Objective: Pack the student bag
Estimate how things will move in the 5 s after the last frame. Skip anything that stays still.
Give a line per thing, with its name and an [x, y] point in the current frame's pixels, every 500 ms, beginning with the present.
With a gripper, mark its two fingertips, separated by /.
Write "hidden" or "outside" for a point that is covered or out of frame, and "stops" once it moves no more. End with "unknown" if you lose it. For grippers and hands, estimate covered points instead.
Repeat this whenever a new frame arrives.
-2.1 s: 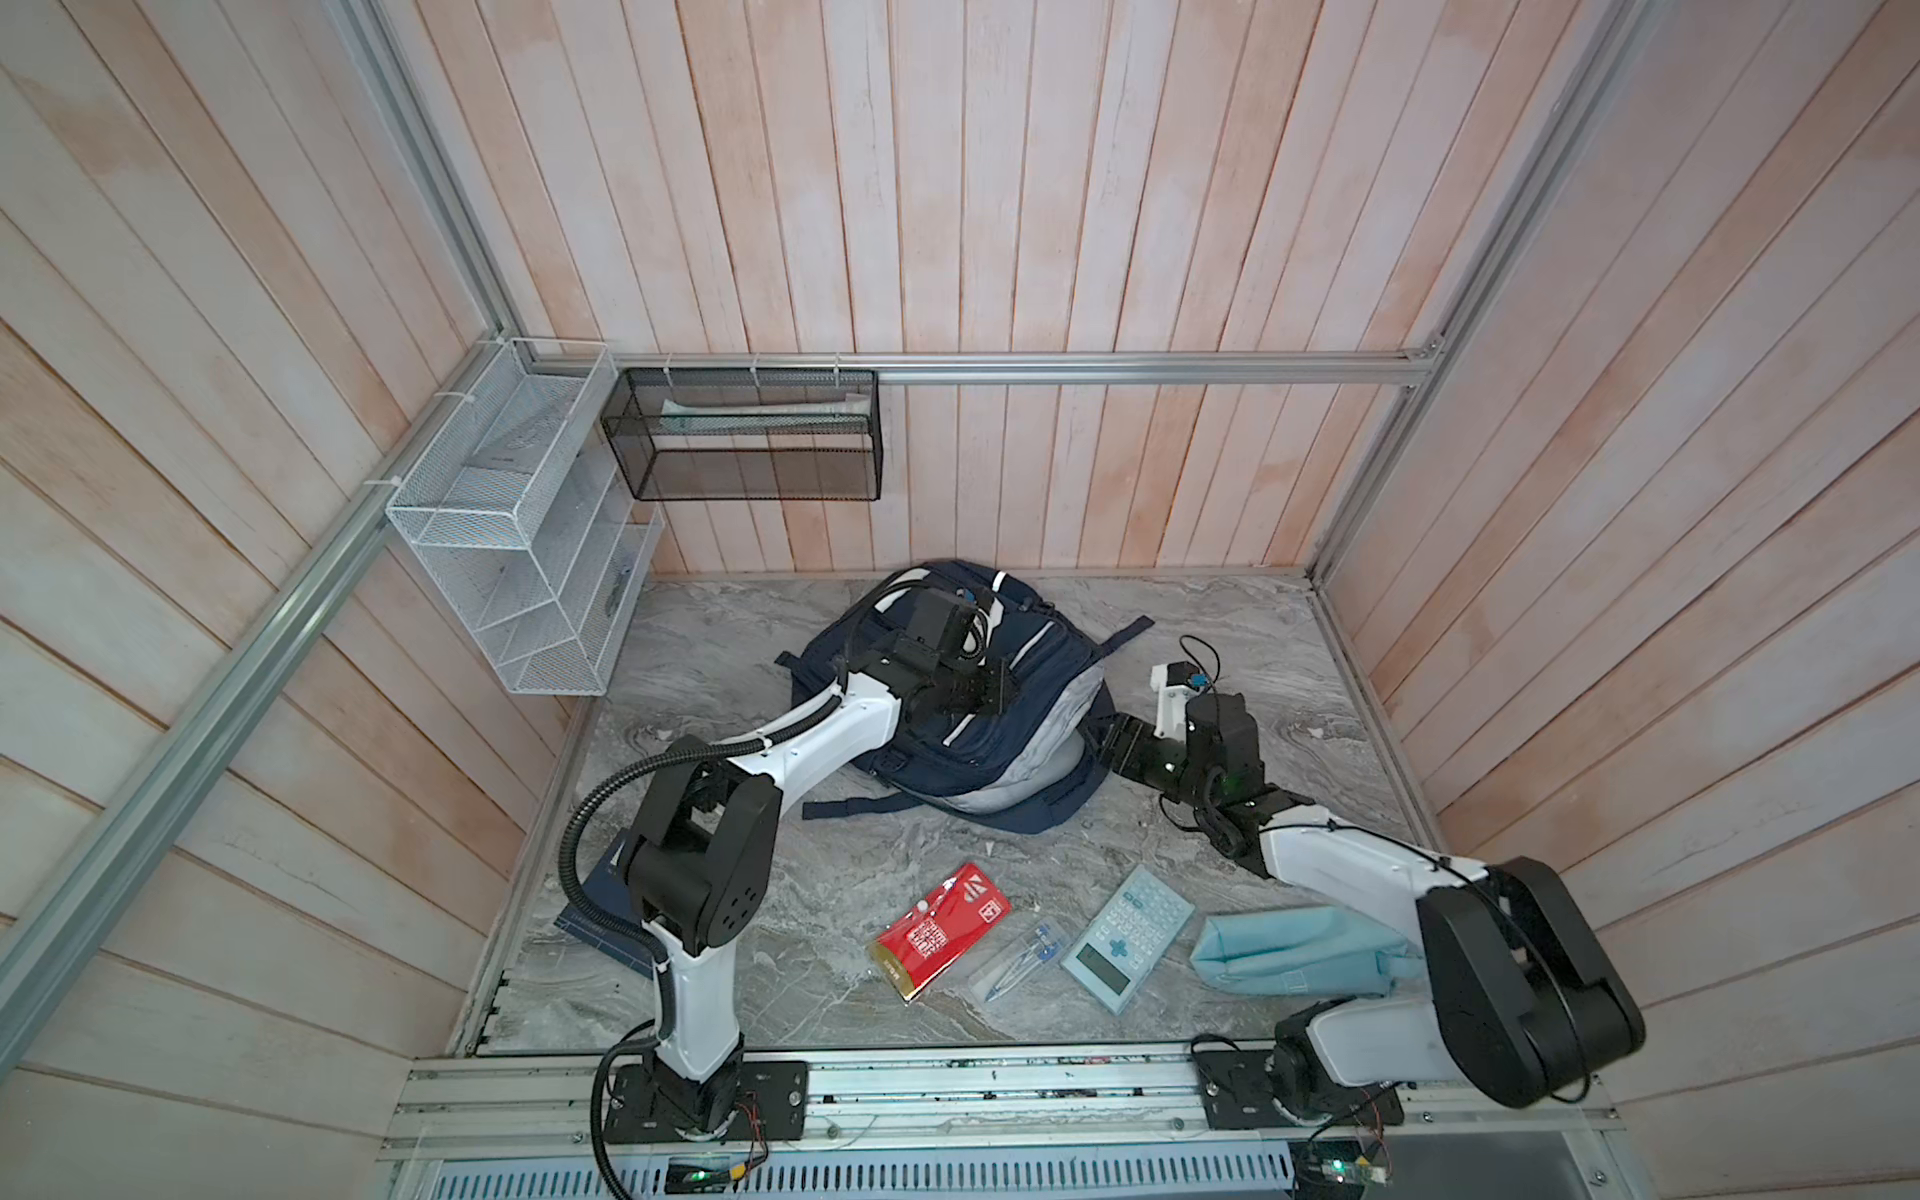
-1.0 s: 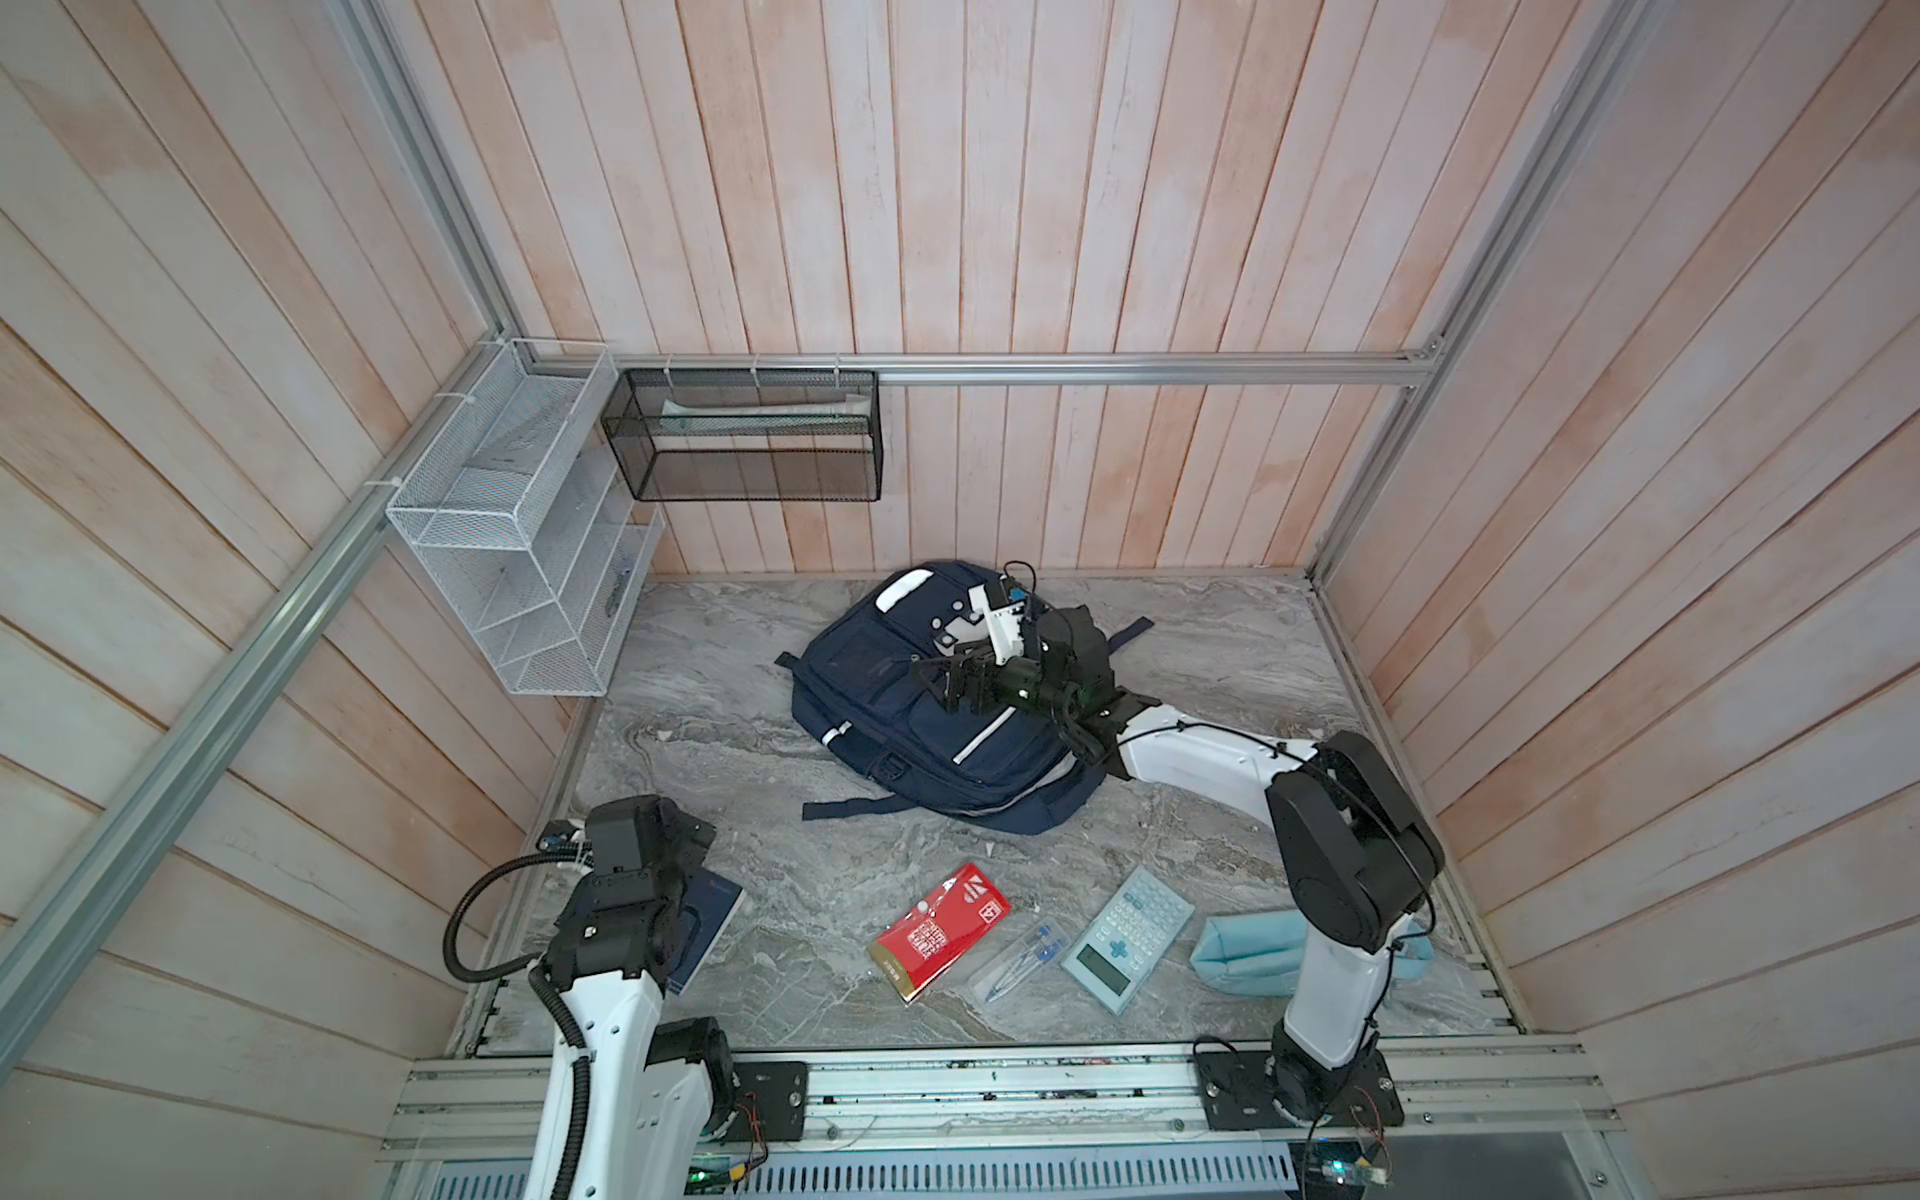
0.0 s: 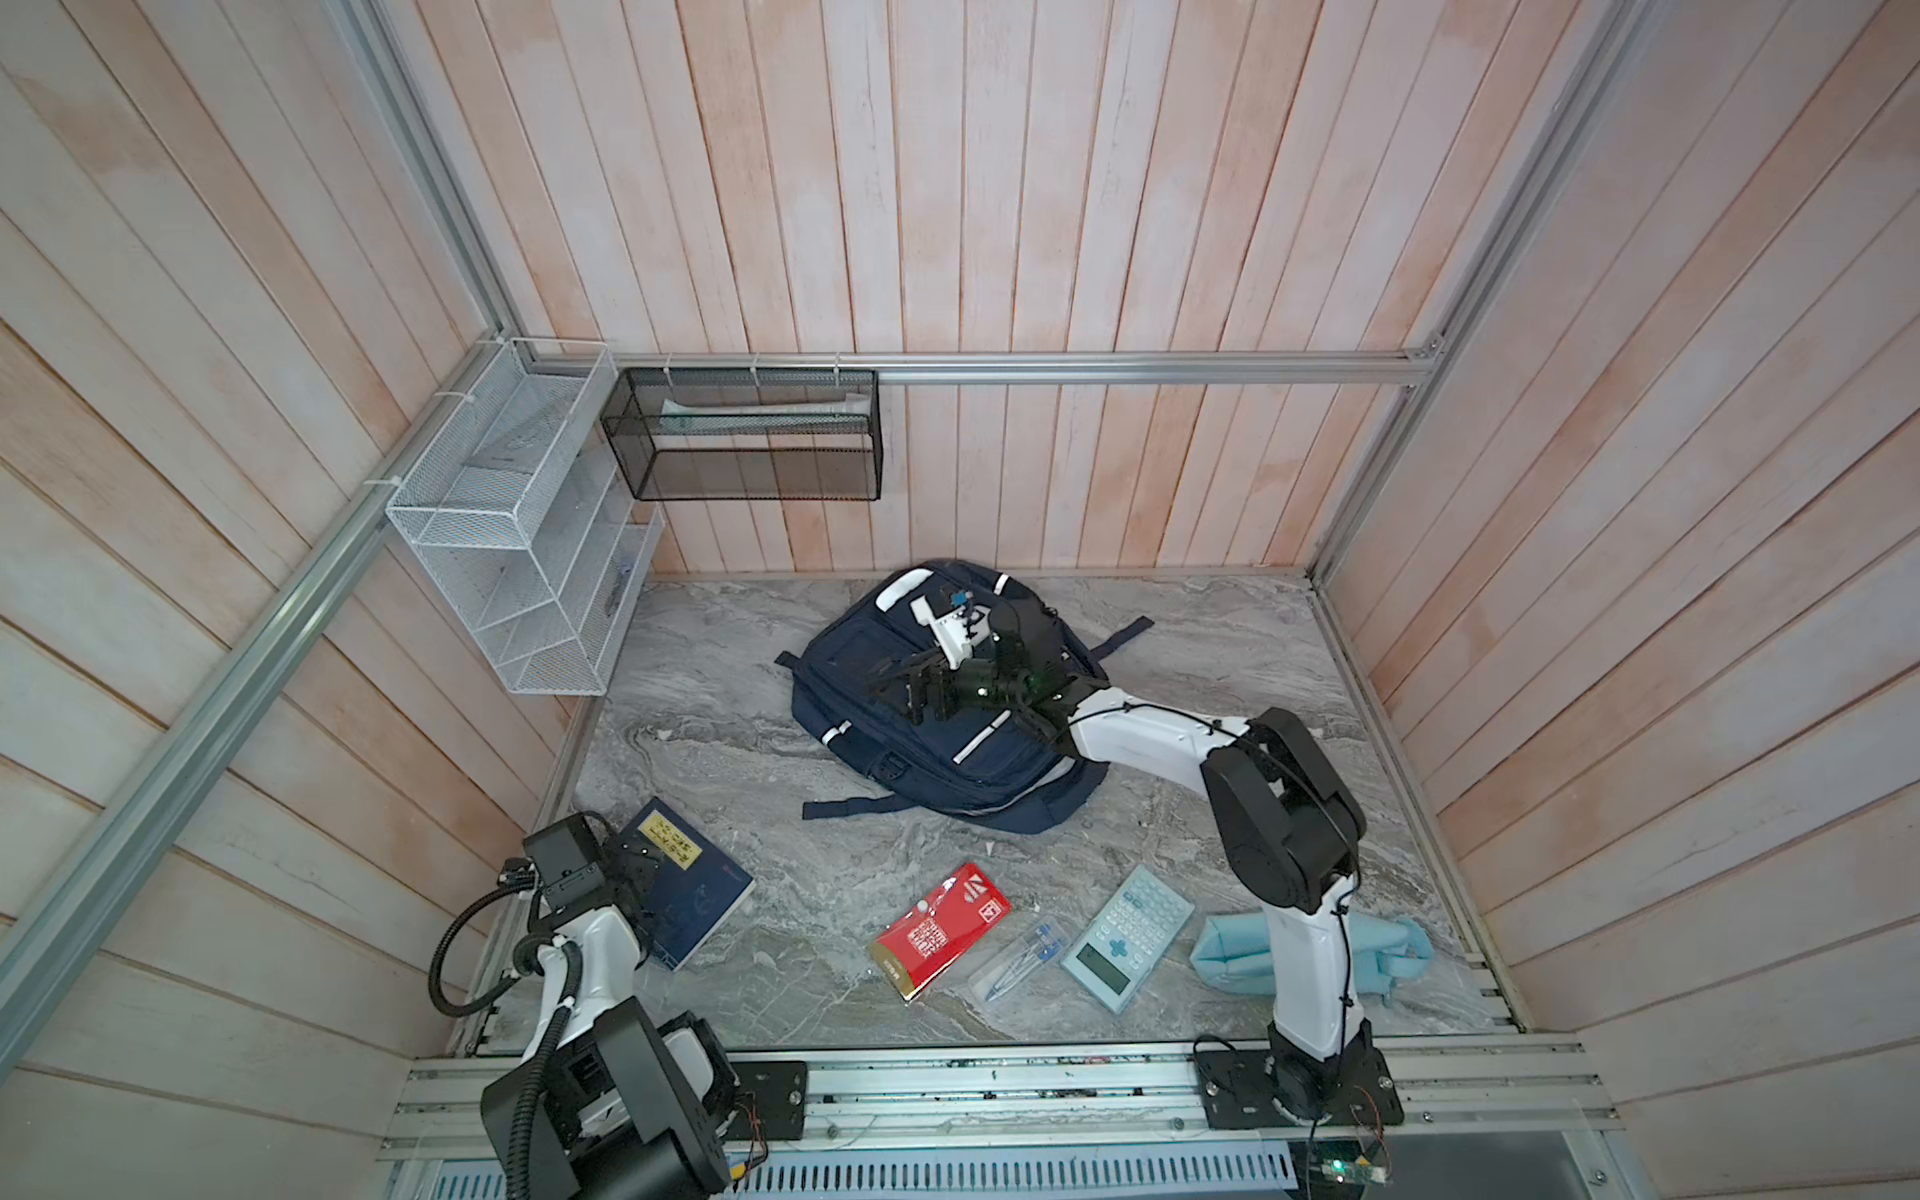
blue notebook with yellow label: [672, 882] [707, 854] [719, 847] [720, 848] [714, 858] [712, 858] [714, 855] [722, 847] [729, 837] [771, 834] [849, 772]
robot's left gripper: [615, 919]/[639, 858] [662, 890]/[692, 836] [674, 870]/[702, 818] [689, 871]/[716, 820] [699, 863]/[724, 814] [705, 862]/[730, 813] [624, 878]/[660, 818] [656, 885]/[687, 828] [674, 867]/[699, 813] [699, 831]/[729, 782] [809, 738]/[848, 721]
robot's right gripper: [866, 690]/[896, 669] [755, 769]/[786, 745] [744, 813]/[764, 798] [754, 830]/[763, 826] [754, 840]/[760, 839] [756, 838]/[760, 837] [762, 821]/[769, 818] [742, 828]/[762, 818] [754, 823]/[755, 823] [794, 808]/[795, 808] [900, 706]/[901, 705]

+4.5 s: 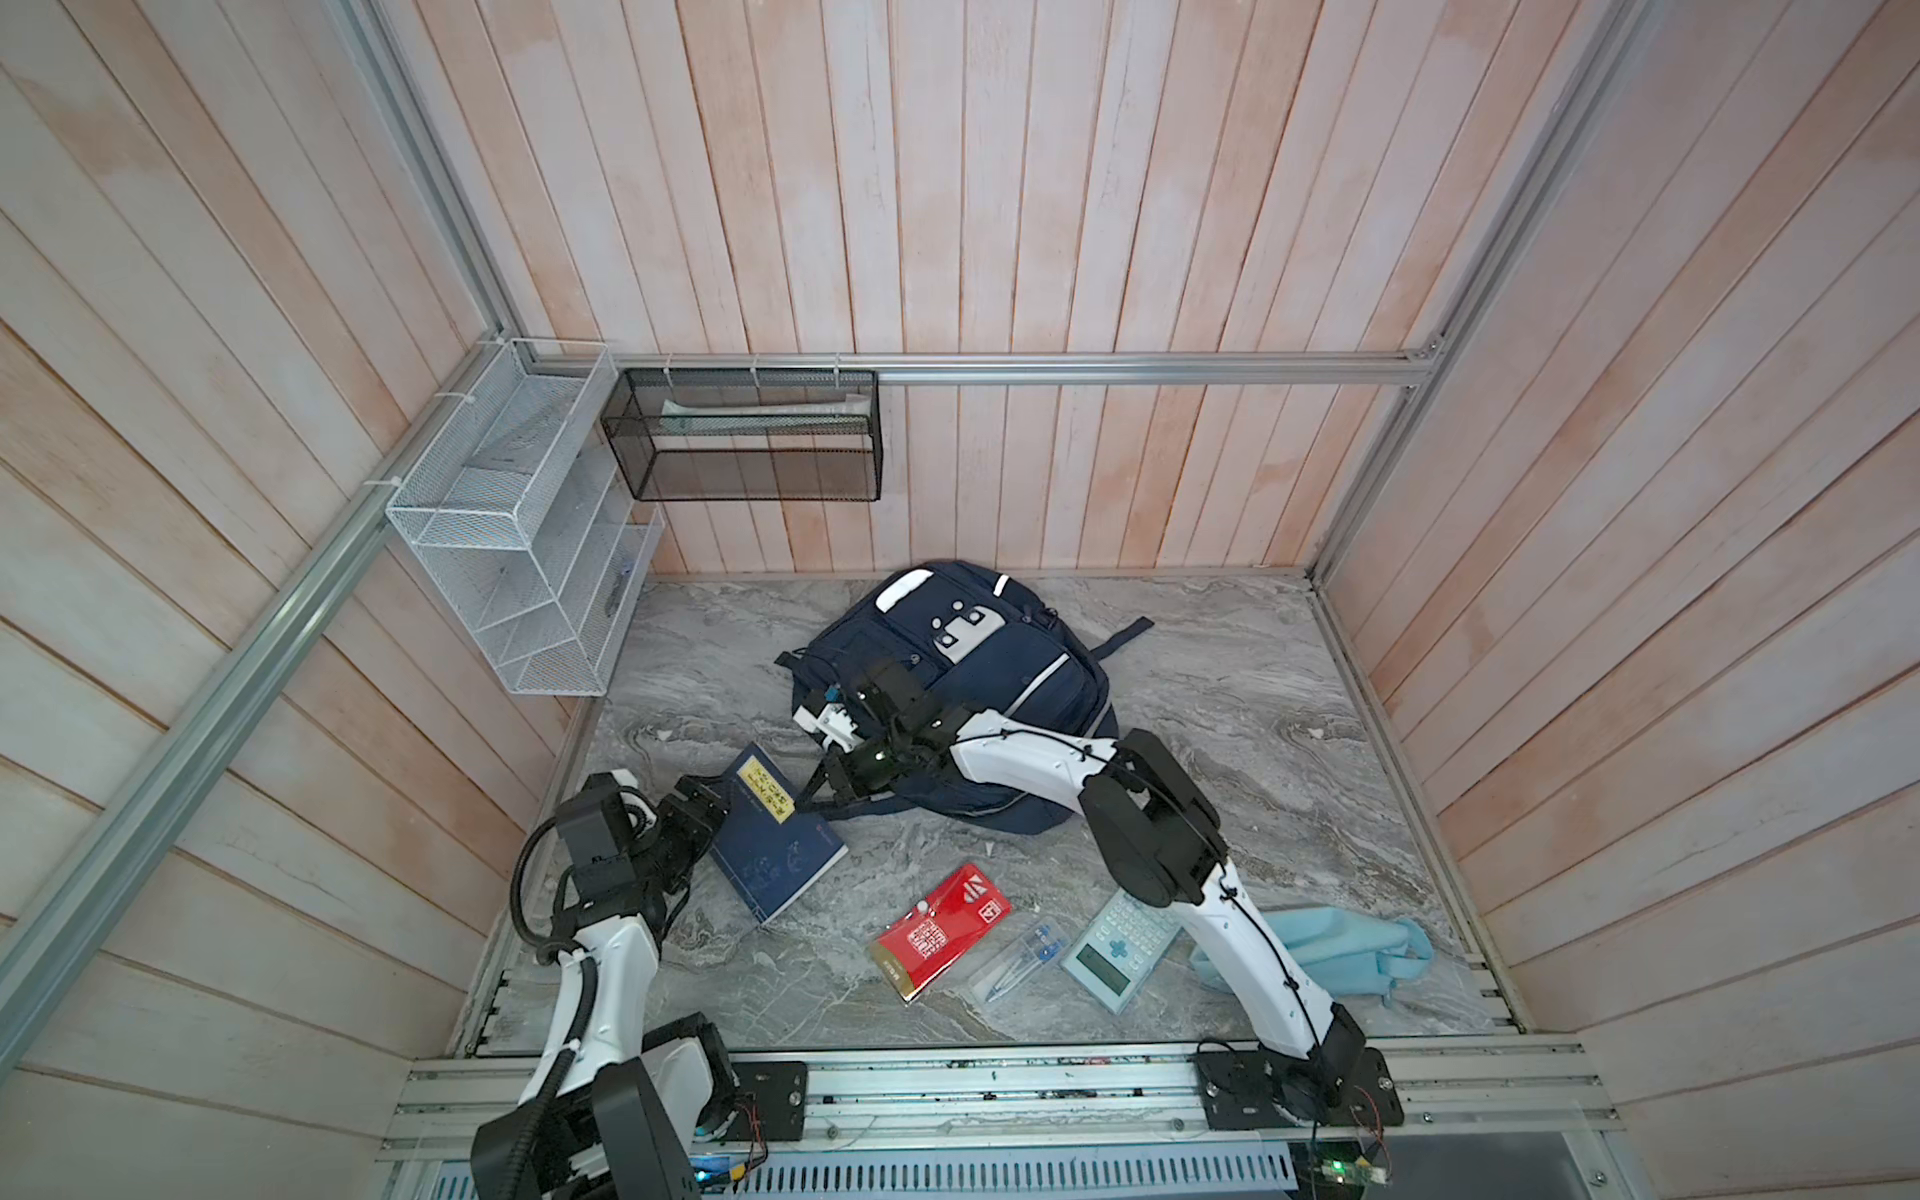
blue notebook with yellow label: [771, 834] [849, 772] [927, 711] [1026, 696] [1218, 672] [1191, 719] [1119, 738] hidden hidden hidden hidden
robot's left gripper: [699, 831]/[729, 782] [809, 738]/[848, 721] [924, 701]/[926, 701] [1013, 690]/[1023, 688] [1011, 695]/[1058, 707] [1033, 716]/[1034, 717] [1018, 632]/[1019, 632] [1025, 642]/[1027, 642] [1032, 653]/[1034, 653] [993, 689]/[1027, 684] [873, 782]/[905, 759]
robot's right gripper: [794, 808]/[795, 808] [900, 706]/[901, 705] [953, 735]/[973, 729] [1045, 721]/[1046, 721] [1218, 701]/[1220, 702] [1202, 746]/[1204, 748] [1102, 755]/[1103, 756] [993, 692]/[999, 700] [1047, 735]/[1065, 744] [1045, 806]/[1079, 806] [989, 850]/[1026, 845]

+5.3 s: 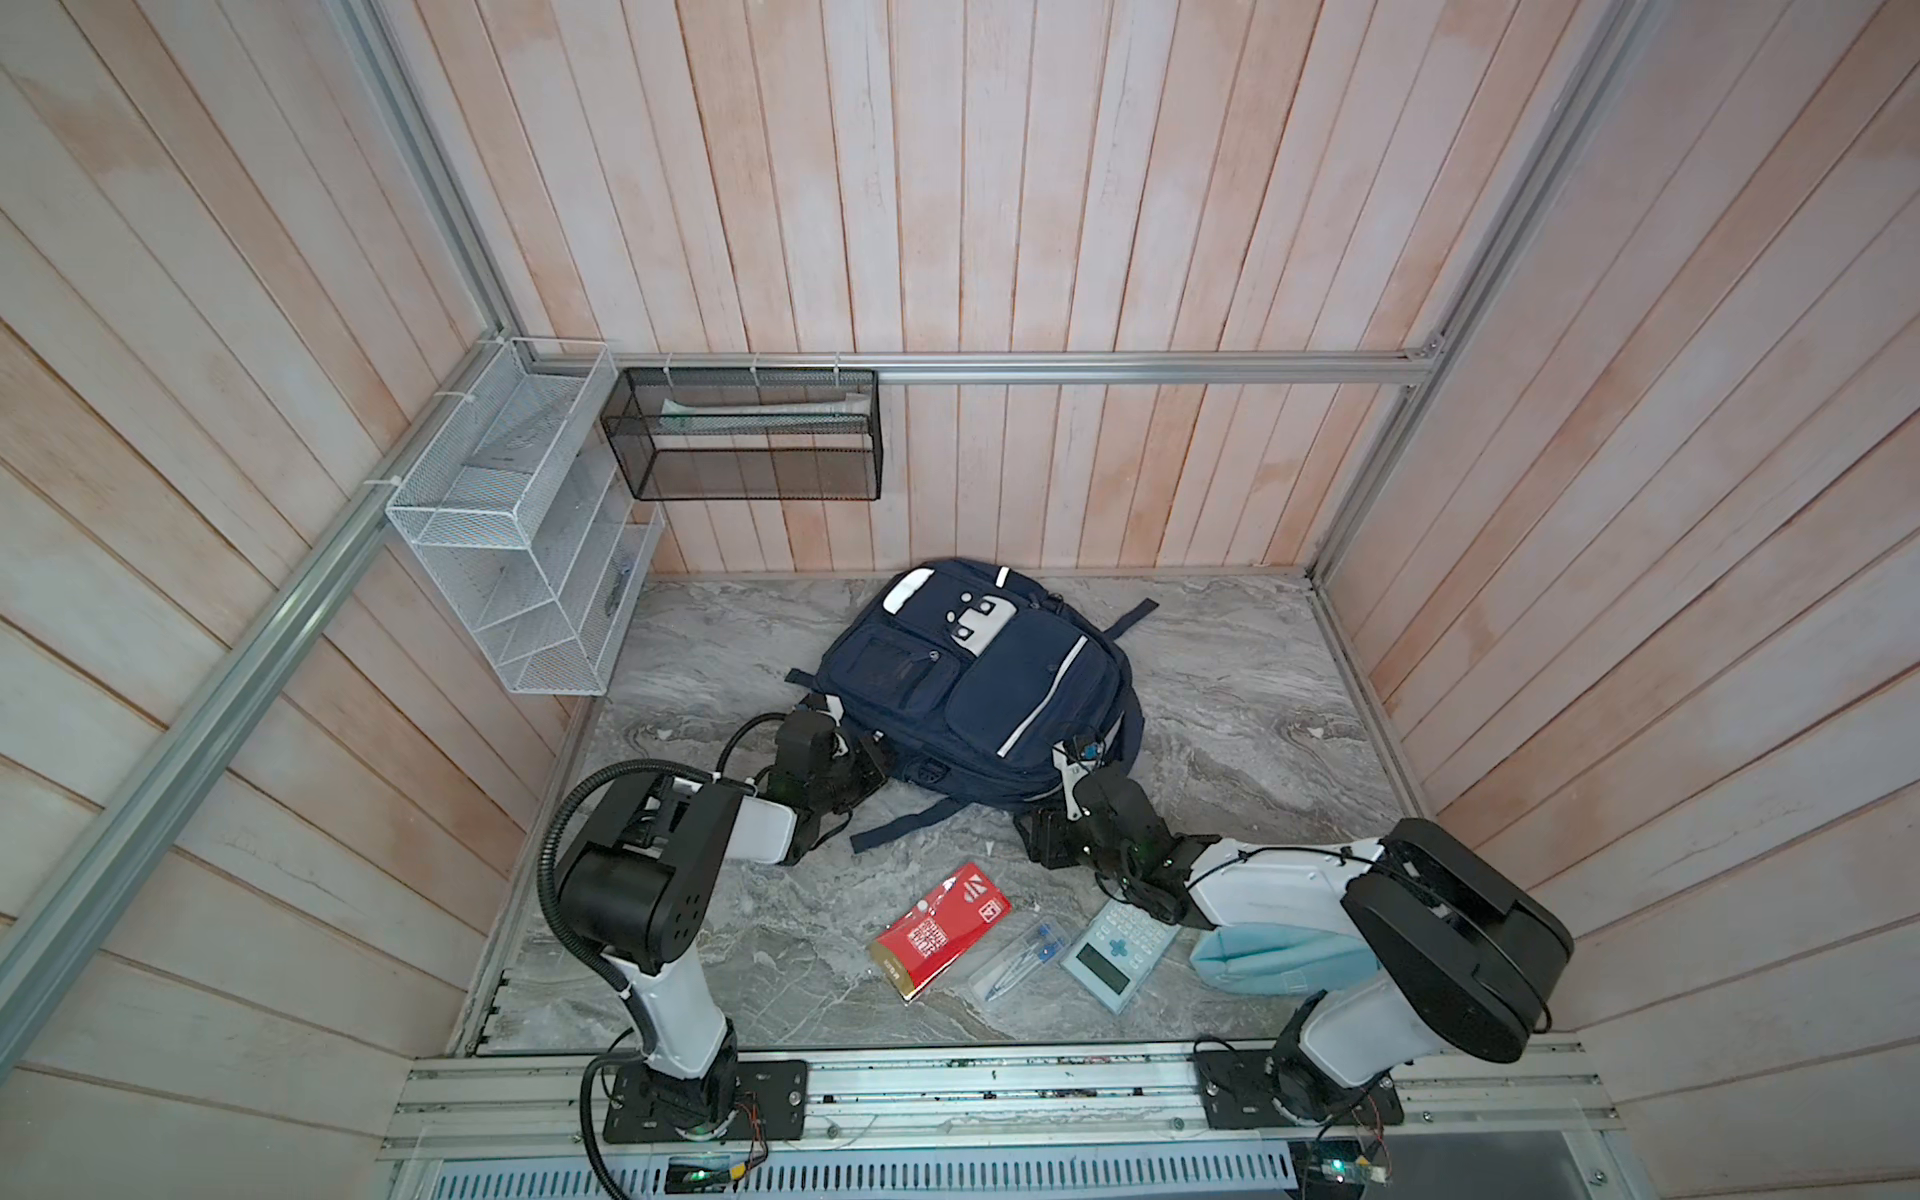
navy backpack: [981, 687] [996, 687] [1002, 695] [1009, 704] [1010, 707] [1009, 706] [1017, 712] [1019, 714] [1026, 719] [1014, 714] [996, 706]
robot's left gripper: [895, 754]/[896, 754] [927, 753]/[927, 752] [925, 761]/[925, 761] [933, 768]/[933, 768] [936, 771]/[936, 771] [931, 769]/[931, 769] [940, 776]/[940, 776] [933, 772]/[934, 772] [933, 785]/[933, 785] [927, 774]/[928, 774] [924, 792]/[924, 792]
robot's right gripper: [1014, 818]/[1050, 814] [950, 832]/[988, 810] [935, 778]/[949, 771] [949, 792]/[952, 790] [939, 801]/[959, 790] [939, 791]/[942, 789] [947, 807]/[953, 804] [946, 802]/[954, 799] [950, 821]/[951, 821] [954, 805]/[960, 801] [948, 828]/[973, 811]

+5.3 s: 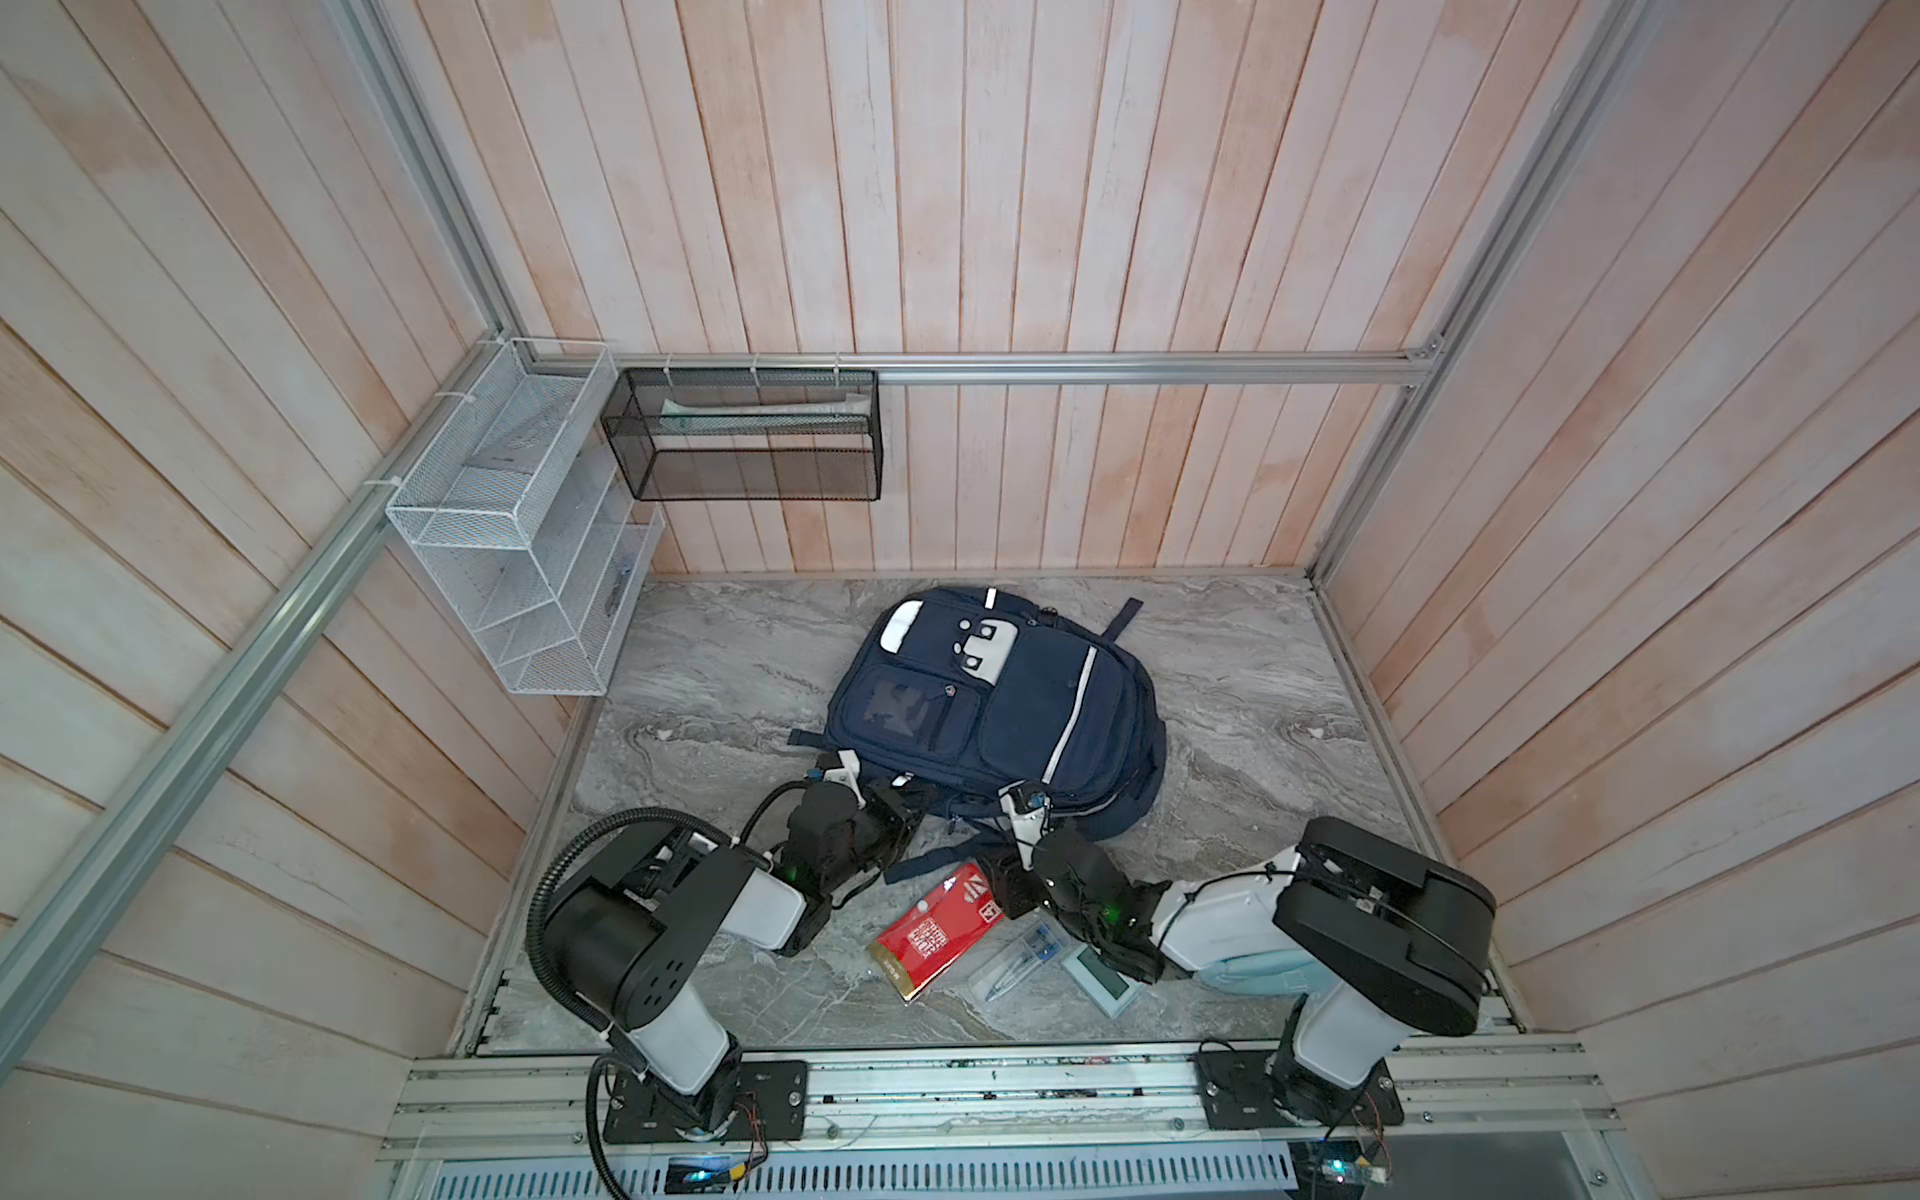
navy backpack: [996, 708] [998, 708] [999, 708] [994, 704] [987, 697] [985, 690] [974, 687] [974, 692] [969, 694] stops
robot's left gripper: [932, 790]/[932, 790] [935, 777]/[935, 777] [935, 778]/[935, 777] [918, 763]/[918, 763] [902, 755]/[902, 755] [860, 716]/[875, 685] [886, 800]/[905, 767] [924, 767]/[924, 767] [889, 765]/[889, 764] [878, 760]/[894, 730] [893, 814]/[917, 776]
robot's right gripper: [975, 852]/[1003, 838] [948, 838]/[981, 825] [956, 800]/[957, 800] [990, 835]/[991, 835] [1054, 831]/[1055, 831] [982, 835]/[983, 834] [925, 829]/[926, 829] [955, 845]/[956, 844] [1041, 824]/[1043, 824] [999, 833]/[1000, 832] [931, 848]/[932, 848]

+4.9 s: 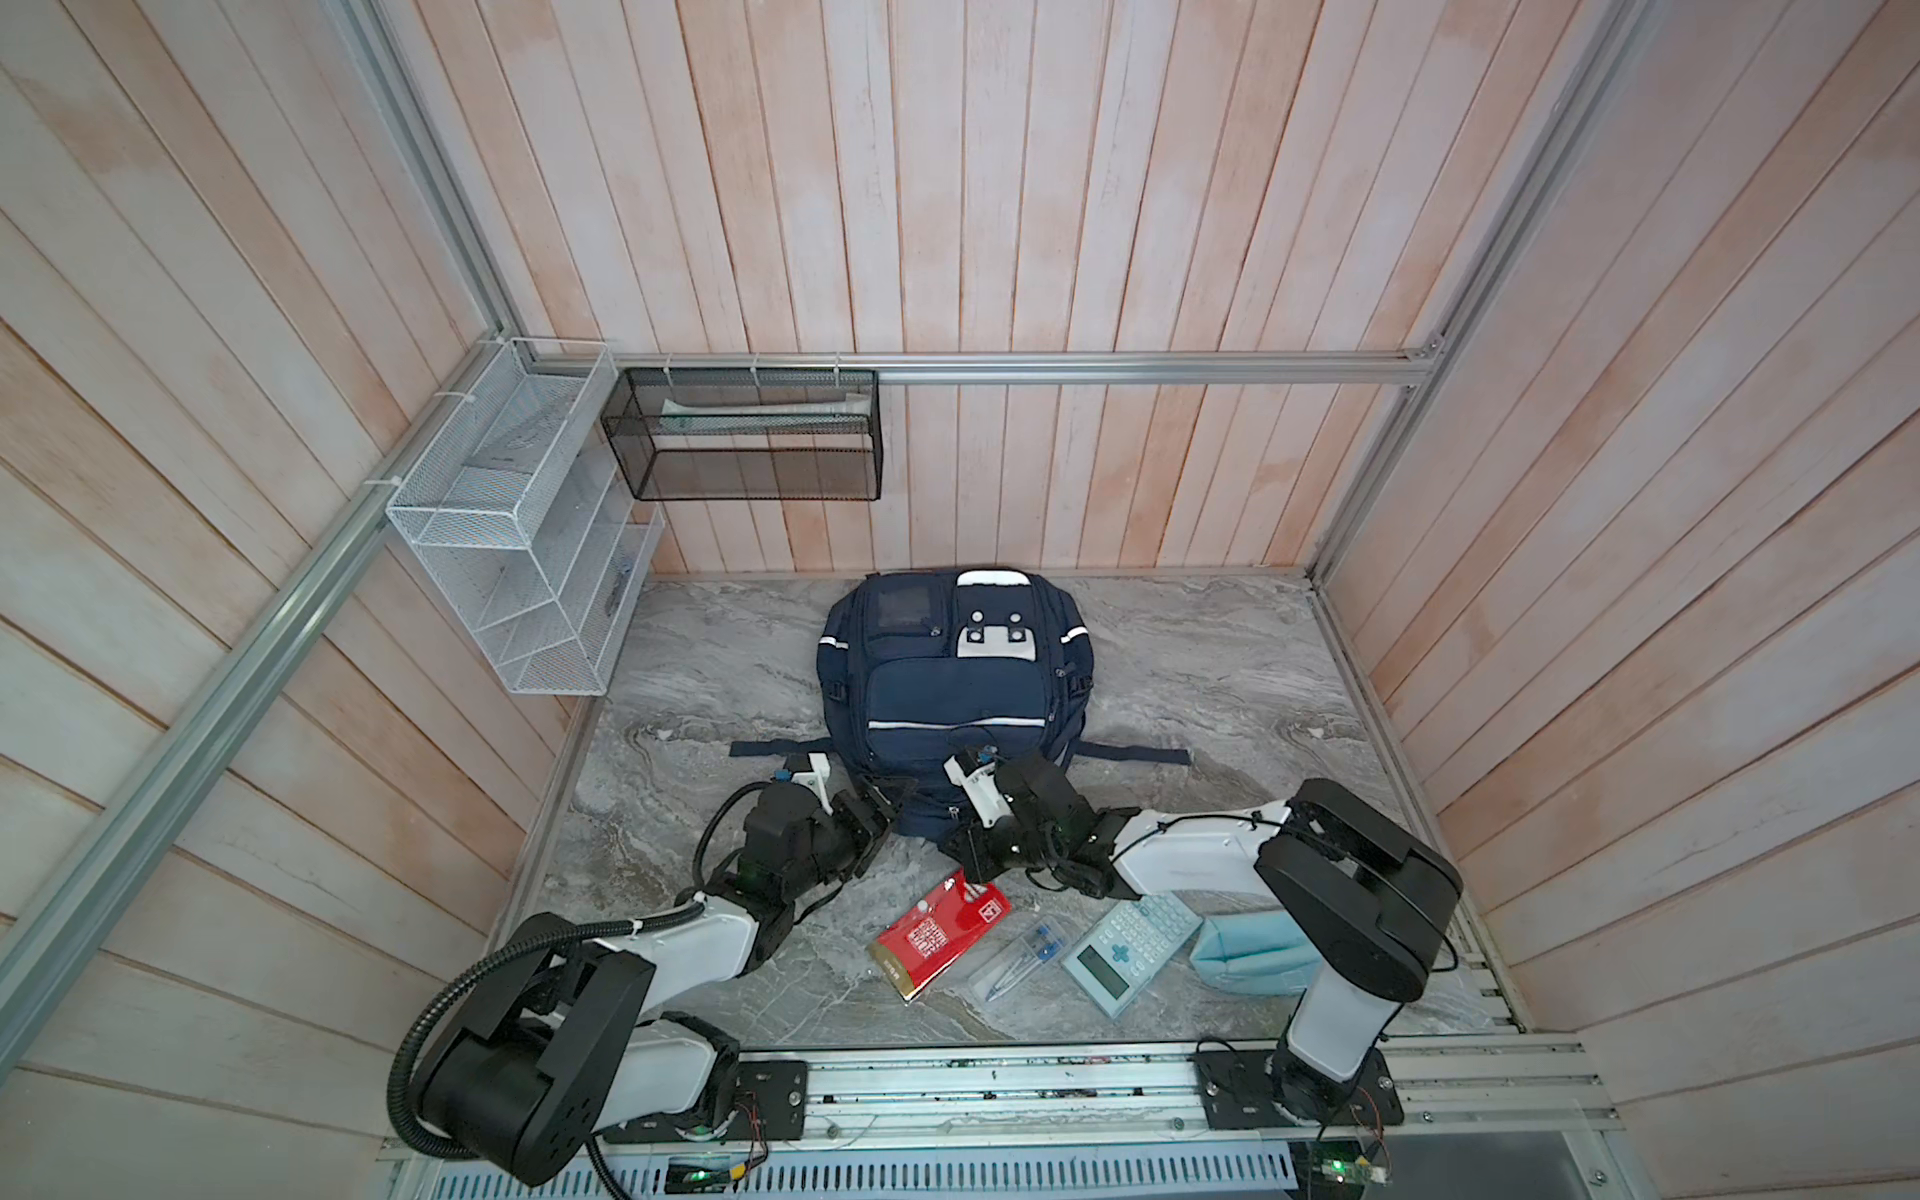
navy backpack: [954, 696] [963, 693] [972, 690] [960, 691] [948, 693] [948, 693] [951, 690] [960, 702] [1002, 699] stops
robot's left gripper: [890, 822]/[913, 784] [931, 786]/[931, 785] [912, 776]/[913, 775] [846, 742]/[858, 723] [872, 788]/[891, 763] [899, 782]/[904, 774] [894, 778]/[894, 777] [885, 791]/[885, 790] [873, 724]/[873, 723] [835, 707]/[862, 686] [976, 767]/[992, 762]
robot's right gripper: [938, 846]/[939, 845] [957, 841]/[958, 840] [1056, 798]/[1057, 798] [1015, 802]/[1016, 802] [932, 815]/[933, 815] [921, 827]/[922, 826] [1020, 784]/[1022, 784] [1064, 778]/[1065, 778] [1046, 844]/[1054, 841] [1075, 799]/[1117, 791] [1088, 699]/[1129, 694]

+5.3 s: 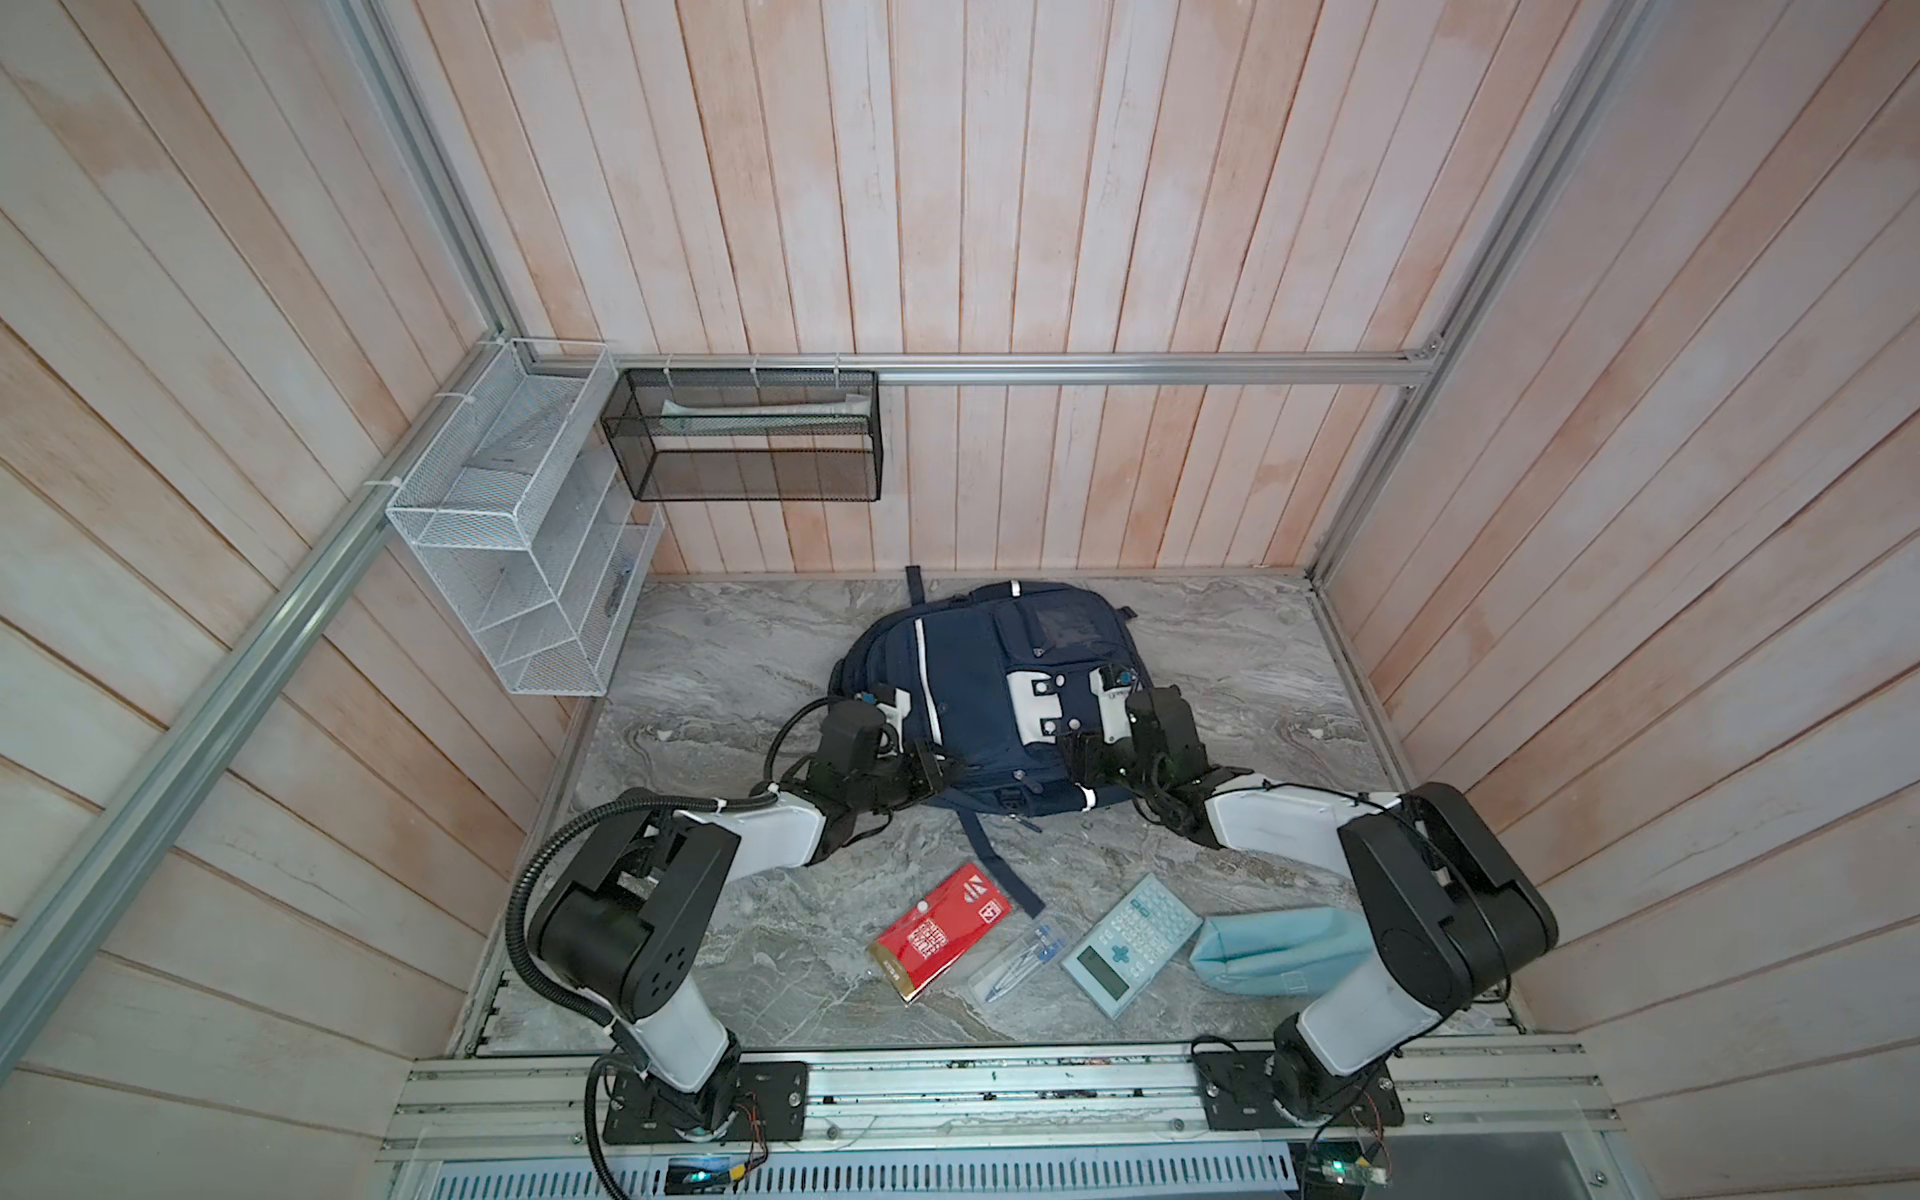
navy backpack: [993, 696] [997, 699] [1001, 701] [998, 699] [993, 696] [993, 696] [1006, 701] [1025, 705] stops
robot's left gripper: [950, 767]/[964, 760] [931, 742]/[949, 735] [948, 751]/[976, 747] [957, 764]/[982, 762] [941, 751]/[963, 751] [955, 769]/[962, 769] [910, 751]/[912, 751] [932, 763]/[933, 763] [949, 775]/[951, 775] [917, 768]/[919, 767] [911, 741]/[912, 741]
robot's right gripper: [1056, 742]/[1089, 738] [1031, 776]/[1071, 760] [1008, 770]/[1052, 737] [1014, 742]/[1016, 741] [1010, 745]/[1012, 744] [1009, 747]/[1011, 745] [1027, 756]/[1029, 754] [1050, 750]/[1090, 726] [962, 765]/[976, 746] [976, 759]/[976, 758] [1019, 732]/[1020, 731]

